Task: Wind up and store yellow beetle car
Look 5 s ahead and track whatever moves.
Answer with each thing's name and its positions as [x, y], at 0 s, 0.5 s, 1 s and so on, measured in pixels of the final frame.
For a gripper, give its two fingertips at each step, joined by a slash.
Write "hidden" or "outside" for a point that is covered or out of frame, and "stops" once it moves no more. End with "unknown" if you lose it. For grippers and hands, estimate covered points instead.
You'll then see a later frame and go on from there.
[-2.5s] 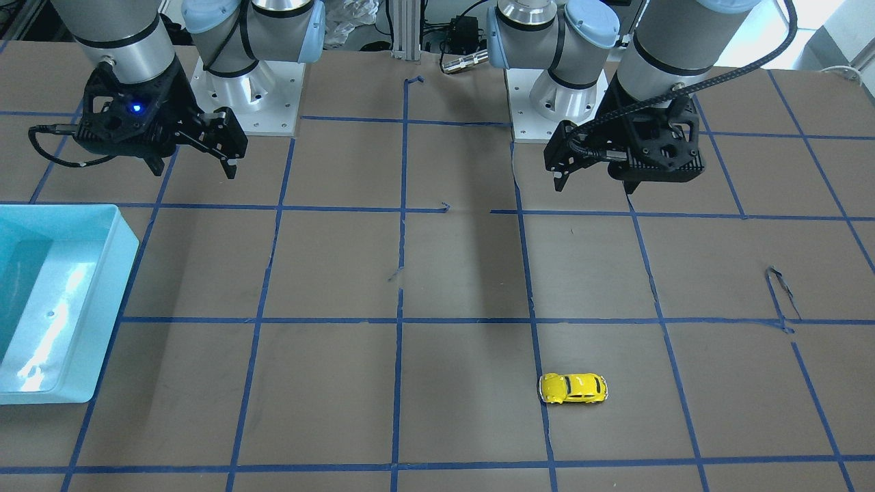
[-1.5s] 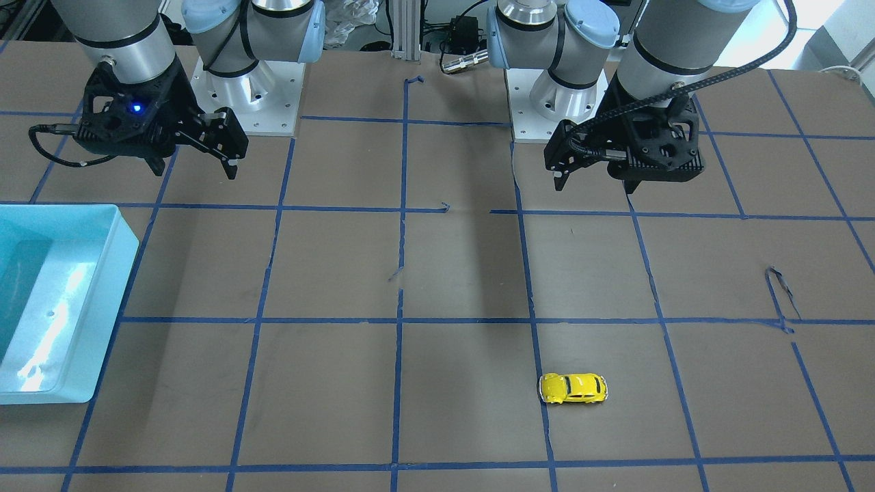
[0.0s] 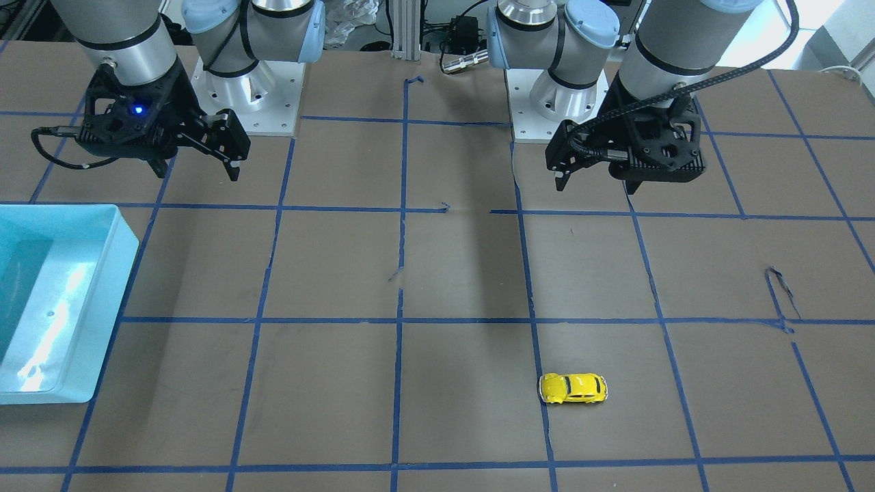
robot's left gripper: [624, 189]/[560, 187] [624, 190]/[560, 187] [624, 191]/[560, 188] [624, 231]/[560, 217] [618, 330]/[565, 289] [610, 385]/[588, 329] [589, 403]/[582, 349] [581, 408]/[577, 354] [579, 409]/[574, 363] [577, 401]/[574, 377] [577, 401]/[575, 377]

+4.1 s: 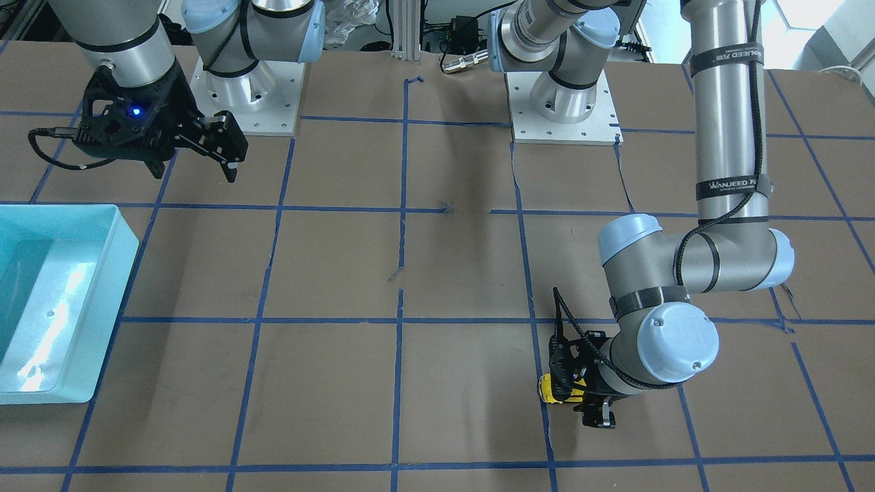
yellow toy beetle car: [573, 388] [575, 389] [577, 390] [580, 391] [596, 392] [612, 394] [628, 395] [635, 396] [634, 396] [632, 396] [574, 392]
robot's left gripper: [578, 408]/[574, 367] [577, 401]/[574, 377] [577, 402]/[575, 377] [583, 402]/[580, 378] [603, 402]/[600, 378] [624, 406]/[621, 382] [636, 406]/[633, 382] [640, 408]/[637, 384] [641, 409]/[637, 385] [643, 412]/[638, 380] [650, 422]/[641, 370]

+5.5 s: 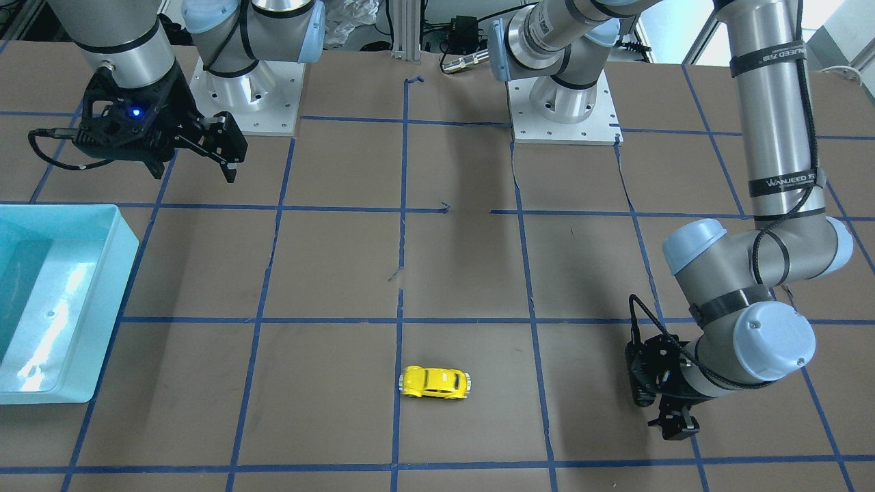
yellow toy beetle car: [435, 383] [322, 373] [216, 365] [197, 364] [179, 362] [176, 362] [176, 362] [176, 362] [174, 361] [159, 353] [89, 316]
robot's left gripper: [652, 421]/[641, 368] [651, 397]/[630, 344] [656, 319]/[614, 271] [655, 239]/[595, 205] [621, 193]/[557, 182] [607, 179]/[544, 180] [620, 180]/[557, 182] [639, 185]/[574, 190] stops
robot's right gripper: [230, 178]/[164, 173] [230, 178]/[164, 174] [230, 182]/[164, 178] [229, 216]/[160, 225] [226, 265]/[166, 296] [198, 303]/[152, 348] [185, 329]/[148, 377] [195, 334]/[163, 382] [191, 345]/[171, 377] [182, 343]/[167, 368] [139, 299]/[120, 327]

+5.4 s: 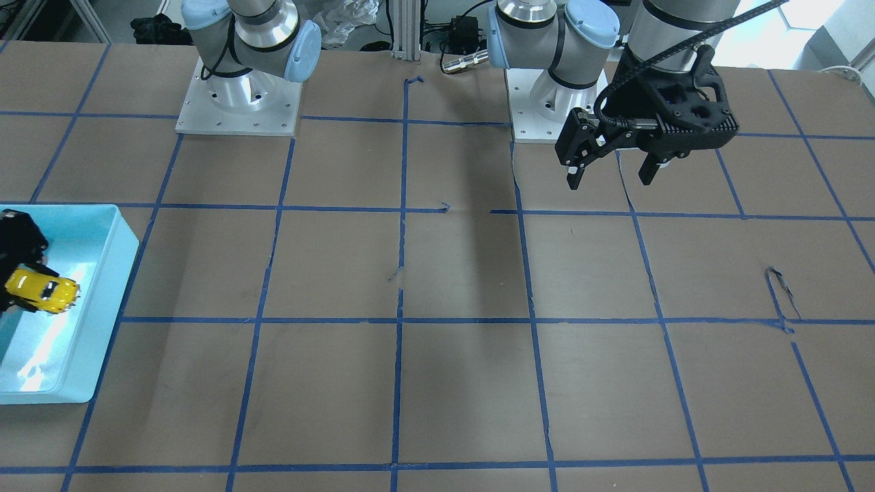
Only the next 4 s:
yellow toy beetle car: [40, 290] [31, 297] [23, 304] [25, 309] [37, 311] [48, 313] stops
robot's right gripper: [58, 278]/[39, 307] [12, 273]/outside [21, 291]/[8, 316] [28, 298]/[17, 323] [35, 295]/[21, 331] [17, 269]/outside [23, 211]/outside [79, 205]/[4, 212] [182, 192]/[111, 187]

